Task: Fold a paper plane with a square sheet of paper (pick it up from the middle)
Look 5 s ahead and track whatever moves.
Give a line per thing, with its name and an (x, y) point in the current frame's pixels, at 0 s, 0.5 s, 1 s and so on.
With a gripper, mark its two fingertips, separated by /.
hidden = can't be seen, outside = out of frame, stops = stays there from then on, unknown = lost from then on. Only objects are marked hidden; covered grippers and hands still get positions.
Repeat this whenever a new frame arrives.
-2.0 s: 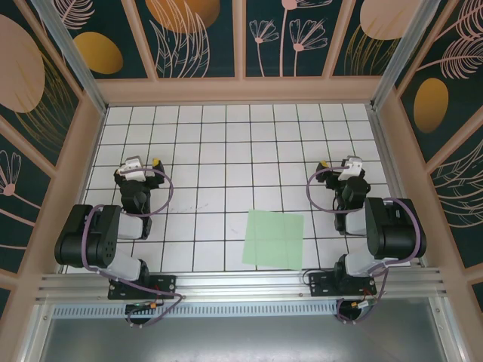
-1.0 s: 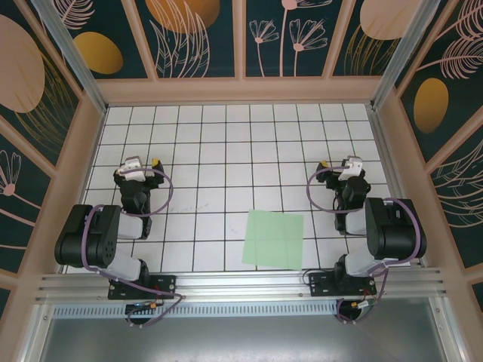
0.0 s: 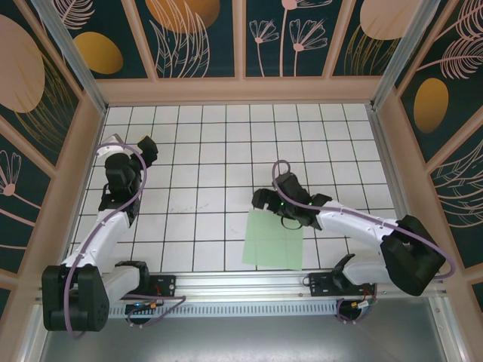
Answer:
light green paper sheet: (274, 239) (273, 237) (269, 220) (262, 194) (261, 189) stops
robot's left gripper: (122, 152)/(144, 139) (132, 158)/(153, 144) (140, 159)/(160, 146) (147, 160)/(166, 147) (149, 161)/(168, 148) (149, 162)/(168, 150) (150, 163)/(169, 151) (150, 164)/(169, 151) (152, 164)/(171, 152) stops
robot's right gripper: (258, 198)/(280, 205) (258, 213)/(281, 220) (252, 195)/(275, 203) (241, 169)/(263, 171) (246, 185)/(271, 186) (247, 183)/(272, 183) (250, 184)/(272, 184) (252, 183)/(273, 183) (250, 186)/(275, 185) (253, 186)/(275, 186) (257, 185)/(273, 185)

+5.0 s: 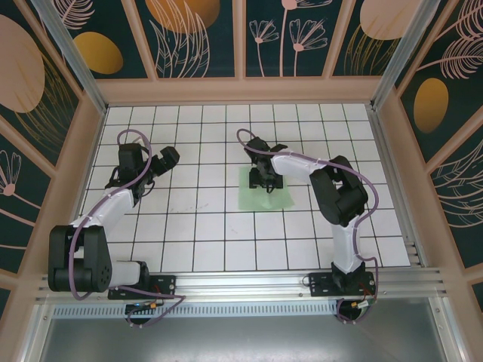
light green paper sheet: (265, 189) (264, 189) (260, 187) (251, 183) (246, 180) (256, 186) (261, 189) stops
robot's left gripper: (155, 165)/(174, 153) (156, 166)/(175, 154) (158, 166)/(177, 155) (166, 166)/(181, 155) (193, 171)/(203, 163) (216, 178)/(224, 172) (234, 173)/(241, 169) (240, 173)/(247, 169) (251, 179)/(255, 177) (257, 185)/(257, 185) (256, 189)/(257, 189)
robot's right gripper: (257, 185)/(273, 185) (250, 189)/(275, 189) (256, 195)/(275, 195) (259, 191)/(265, 192) (247, 185)/(251, 187) (257, 195)/(266, 198) (262, 192)/(275, 196) stops

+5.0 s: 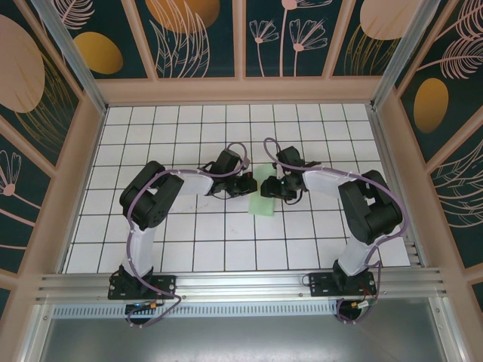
robot's left gripper: (256, 189)/(257, 189) (256, 189)/(257, 189) (254, 184)/(256, 183) (248, 175)/(251, 173) (247, 173)/(250, 171) (247, 169)/(250, 168) (247, 172)/(250, 171) (248, 174)/(251, 174) (253, 178)/(254, 177) (258, 178)/(258, 178) (258, 182)/(258, 182)
robot's right gripper: (264, 194)/(275, 195) (268, 184)/(277, 188) (270, 187)/(277, 190) stops

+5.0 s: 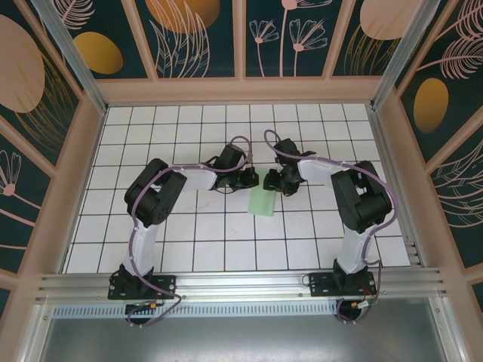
robot's right gripper: (269, 191)/(279, 193) (268, 186)/(280, 189) (271, 175)/(273, 175) (267, 186)/(267, 186) (270, 189)/(271, 189) (284, 190)/(284, 191) (269, 185)/(269, 185) (278, 176)/(278, 176) (271, 175)/(271, 175) (282, 162)/(283, 163) (272, 169)/(272, 169)

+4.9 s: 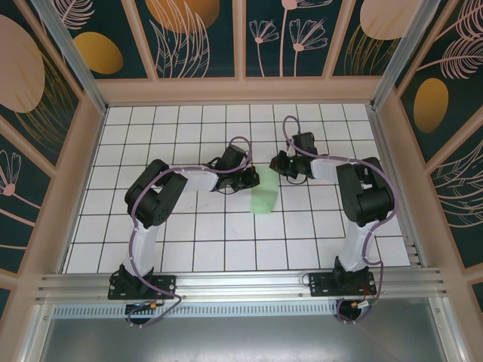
light green paper sheet: (265, 190) (265, 190) (265, 190) (265, 190) (265, 190) (265, 190) (265, 190) (264, 191) (261, 190) (247, 190) (247, 189)
robot's left gripper: (256, 182)/(257, 182) (256, 182)/(257, 182) (256, 182)/(257, 182) (256, 182)/(257, 182) (256, 182)/(257, 182) (256, 182)/(257, 182) (256, 182)/(257, 182) (256, 182)/(257, 182) (255, 180)/(256, 180) (231, 171)/(232, 171) (240, 185)/(240, 185)
robot's right gripper: (271, 166)/(271, 166) (278, 166)/(278, 166) (271, 190)/(271, 190) (270, 198)/(270, 199) (272, 208)/(272, 209) (267, 197)/(267, 197) (271, 210)/(271, 211) (275, 211)/(275, 212) (271, 199)/(272, 199) (250, 203)/(251, 203) (256, 188)/(256, 188)

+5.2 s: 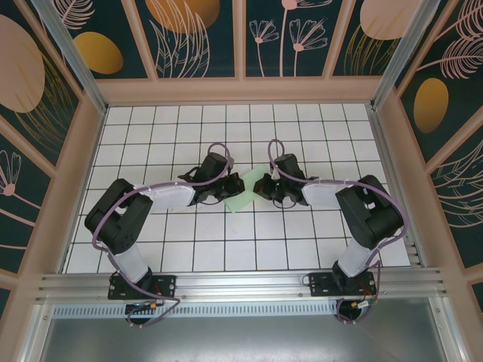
robot's left gripper: (243, 188)/(244, 188) (246, 198)/(246, 198) (246, 202)/(246, 202) (245, 203)/(245, 202) (244, 203)/(245, 203) (244, 203)/(245, 203) (246, 201)/(246, 201) (252, 192)/(253, 192) (252, 198)/(252, 198) (245, 206)/(246, 206) (241, 211)/(241, 211)
robot's right gripper: (254, 190)/(254, 190) (252, 196)/(252, 196) (252, 199)/(252, 199) (254, 196)/(254, 196) (272, 182)/(272, 182) (261, 184)/(261, 184) (260, 190)/(260, 190) stops

